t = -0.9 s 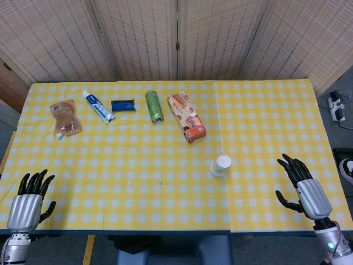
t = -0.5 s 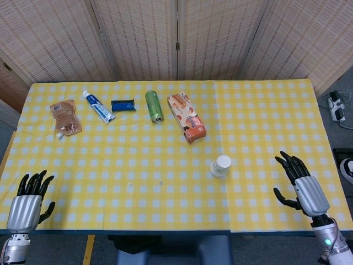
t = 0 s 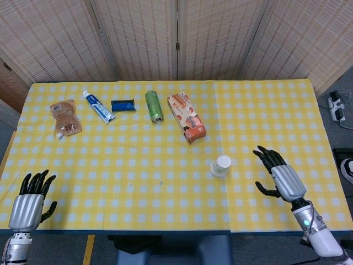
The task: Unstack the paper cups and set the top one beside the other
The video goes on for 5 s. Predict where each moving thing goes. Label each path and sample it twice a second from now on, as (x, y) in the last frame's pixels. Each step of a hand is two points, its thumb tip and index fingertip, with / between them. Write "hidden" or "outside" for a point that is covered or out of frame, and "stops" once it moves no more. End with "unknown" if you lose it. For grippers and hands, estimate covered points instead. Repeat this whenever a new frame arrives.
white paper cup: (221, 166) (221, 166) (221, 166) (221, 166) (221, 166) (222, 163) (218, 161) (207, 164) (201, 167) stops
right robot hand: (256, 182)/(253, 151) (238, 175)/(230, 151) (229, 171)/(220, 151) (228, 170)/(220, 153) (227, 168)/(221, 155) (229, 167)/(223, 152) (228, 167)/(221, 151) (216, 168)/(209, 153) (209, 169)/(202, 155) (210, 171)/(202, 157) (212, 169)/(203, 148)

